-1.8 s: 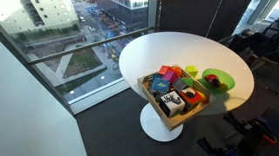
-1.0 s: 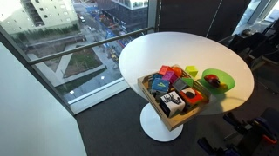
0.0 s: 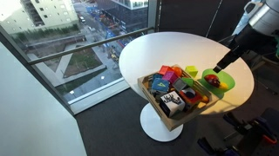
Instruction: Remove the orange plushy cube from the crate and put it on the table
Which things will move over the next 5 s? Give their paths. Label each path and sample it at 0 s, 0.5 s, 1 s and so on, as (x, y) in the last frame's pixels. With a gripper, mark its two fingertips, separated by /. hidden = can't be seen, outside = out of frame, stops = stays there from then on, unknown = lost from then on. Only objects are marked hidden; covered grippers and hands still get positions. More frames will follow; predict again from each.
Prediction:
gripper: (227, 62)/(216, 71) (215, 72)/(203, 81) (210, 83)/(197, 92) (206, 89)/(193, 98) (205, 90)/(193, 99) (206, 91)/(193, 100) (204, 92)/(191, 100) (202, 93)/(189, 101) (201, 93)/(188, 100) (200, 92)/(187, 99) (199, 92)/(186, 99)

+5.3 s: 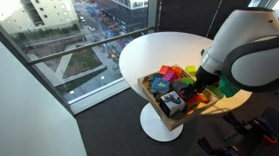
orange plush cube: (190, 99) (190, 100) (190, 100) (192, 99) (196, 94) (202, 83) (211, 73) (220, 66) (230, 62) (235, 60) (235, 57)
grey block: (179, 86) (179, 86) (179, 87) (179, 87) (180, 87) (179, 87) (183, 92) (186, 99) stops
gripper: (198, 93)/(185, 100) (197, 95)/(185, 102) (198, 97)/(186, 104) (196, 97)/(189, 102) (202, 94)/(197, 97) (209, 80)/(204, 83) (217, 69)/(212, 72) (227, 64)/(222, 66) (238, 61)/(232, 62) (243, 59)/(236, 60) (243, 55)/(236, 56)

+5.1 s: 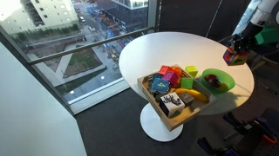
orange plush cube: (235, 57) (227, 57) (218, 58) (215, 61) (212, 65) stops
gripper: (242, 55)/(235, 56) (234, 55)/(227, 56) (224, 57)/(218, 58) (223, 58)/(212, 60) (225, 56)/(208, 59) (222, 55)/(206, 59) (224, 56)/(208, 61) (231, 59)/(218, 66) (247, 59)/(235, 68) (269, 55)/(256, 66) outside/(277, 60)

